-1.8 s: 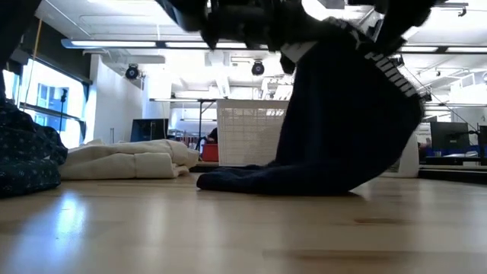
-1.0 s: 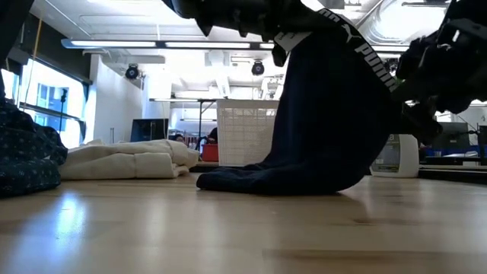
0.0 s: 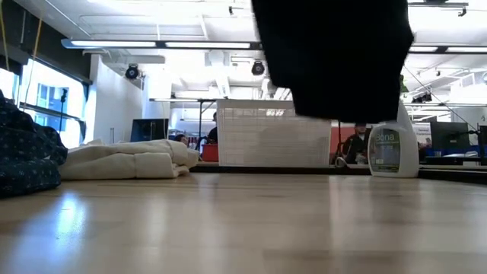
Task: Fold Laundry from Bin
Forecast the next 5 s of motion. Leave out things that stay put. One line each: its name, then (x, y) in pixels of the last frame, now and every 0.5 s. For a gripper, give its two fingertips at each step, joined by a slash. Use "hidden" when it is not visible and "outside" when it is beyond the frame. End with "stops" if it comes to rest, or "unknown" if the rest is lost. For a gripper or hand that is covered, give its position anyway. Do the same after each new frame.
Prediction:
navy Puma boxer briefs: (335, 38) (305, 74) (293, 107) (319, 132) (305, 152) (297, 164) (301, 171) (307, 174) (307, 174) (302, 174) (298, 174)
robot's left gripper: outside (265, 2)/(265, 2) (271, 65)/(271, 65) (273, 82)/(273, 82) (255, 129)/(256, 129) (242, 137)/(242, 137) (219, 152)/(227, 149) (272, 116)/(279, 106) (233, 169)/(236, 166) (265, 119)/(268, 114) (213, 173)/(217, 172)
robot's right gripper: outside (329, 23)/(329, 24) (331, 81)/(331, 81) (379, 89)/(379, 89) (332, 126)/(332, 126) (319, 149)/(319, 149) (320, 153)/(325, 155) (349, 112)/(347, 130) (374, 161)/(375, 162) (340, 142)/(349, 151) (336, 172)/(351, 182)

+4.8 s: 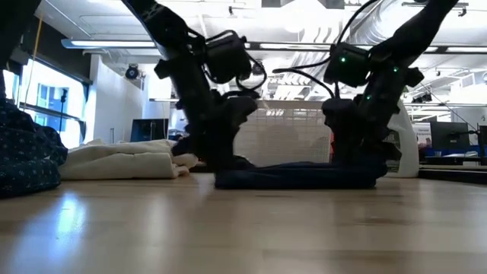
navy Puma boxer briefs: (301, 174) (293, 174) (285, 174) (279, 175) (278, 175) (285, 174) (314, 162) (356, 157) (386, 159) (372, 161) (358, 163)
robot's left gripper: (228, 178)/(232, 176) (239, 122)/(243, 118) (209, 174)/(213, 173) (217, 140)/(220, 137) (215, 146)/(219, 144) (232, 140)/(236, 137) (283, 103)/(291, 92) (311, 114)/(317, 93) (291, 80)/(297, 52) (251, 106)/(261, 90) (249, 107)/(259, 91)
robot's right gripper: (334, 170)/(350, 181) (331, 145)/(343, 157) (328, 168)/(337, 180) (322, 134)/(328, 147) (314, 163)/(328, 182) (319, 180)/(320, 182) (330, 131)/(330, 132) (362, 125)/(362, 126) (383, 142)/(383, 142) (384, 140)/(384, 140) (362, 151)/(362, 151)

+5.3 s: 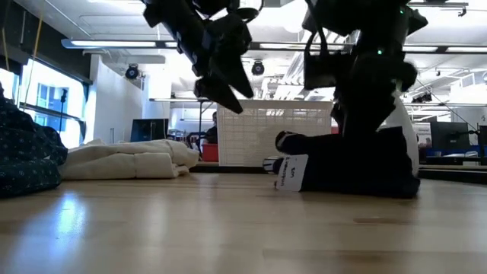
navy Puma boxer briefs: (350, 164) (348, 166) (347, 168) (345, 168) (345, 168) (355, 174) (357, 174) (356, 173) (287, 89) (255, 64) (266, 108)
robot's left gripper: (241, 110)/(250, 95) (233, 100)/(242, 79) (251, 171)/(268, 159) (244, 159)/(259, 152) (297, 96)/(311, 69) (284, 185)/(304, 169) (246, 122)/(258, 110) (231, 99)/(241, 84) (181, 50)/(186, 37) (177, 17)/(187, 7) (174, 26)/(188, 17)
robot's right gripper: (345, 160)/(341, 161) (342, 99)/(347, 117) (312, 148)/(312, 149) (275, 122)/(275, 122) (336, 122)/(336, 122) (397, 185)/(397, 186) (367, 130)/(369, 138) (354, 166)/(365, 191) (286, 116)/(287, 119) (272, 19)/(272, 20) (270, 88)/(270, 88)

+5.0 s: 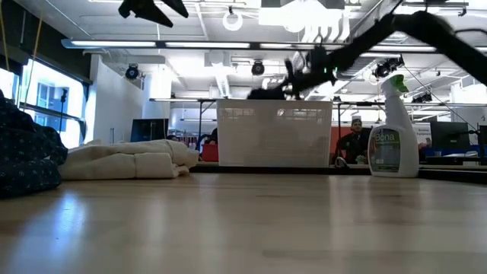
dark blue patterned shirt: (14, 151) (14, 151) (14, 151) (14, 151) (14, 151) (14, 151) (14, 151) (116, 155) (219, 160) (339, 141) (283, 126)
robot's left gripper: (174, 26)/(188, 17) (173, 29)/(187, 19) (172, 30)/(187, 19) (172, 30)/(187, 19) (174, 30)/(189, 18) (169, 34)/(179, 13) (6, 67)/(11, 53) outside (113, 84)/(113, 83) outside outside
robot's right gripper: (270, 88)/(270, 88) (286, 104)/(290, 114) (293, 93)/(297, 99) (282, 134)/(283, 134) (282, 125)/(284, 126) (279, 71)/(284, 78) (268, 42)/(266, 57) (294, 63)/(293, 75) (338, 22)/(336, 32) (368, 15)/(366, 27) (351, 39)/(346, 55)

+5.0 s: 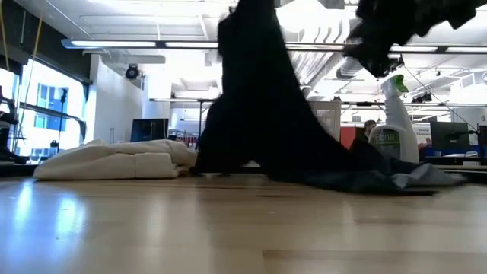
dark blue patterned shirt: (283, 126) (270, 93) (237, 118) (215, 132) (219, 110) (234, 95) (249, 132) (263, 170) (266, 177) (259, 169) (232, 137)
robot's left gripper: outside outside (234, 20)/(234, 20) (238, 26)/(239, 26) outside outside (173, 82)/(178, 79) (209, 91)/(215, 82) (230, 176)/(238, 174) (219, 111)/(219, 111) outside
robot's right gripper: (351, 39)/(346, 55) outside (318, 16)/(318, 37) (251, 131)/(265, 135) (255, 79)/(255, 80) outside (341, 88)/(341, 88) (343, 111)/(349, 119) (406, 137)/(423, 148) (404, 187)/(410, 189) (441, 19)/(441, 20)

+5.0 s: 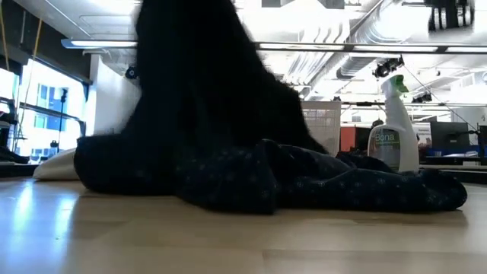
dark blue patterned shirt: (232, 137) (179, 148) (187, 147) (196, 145) (235, 119) (210, 59) (246, 45) (261, 98) (267, 137) (260, 156) (253, 175)
robot's left gripper: outside outside outside outside outside outside outside outside outside outside (133, 61)/(133, 61)
robot's right gripper: (441, 19)/(441, 20) (362, 15)/(362, 21) (233, 121)/(239, 128) (262, 177)/(262, 177) outside outside outside outside outside outside (415, 75)/(415, 75)

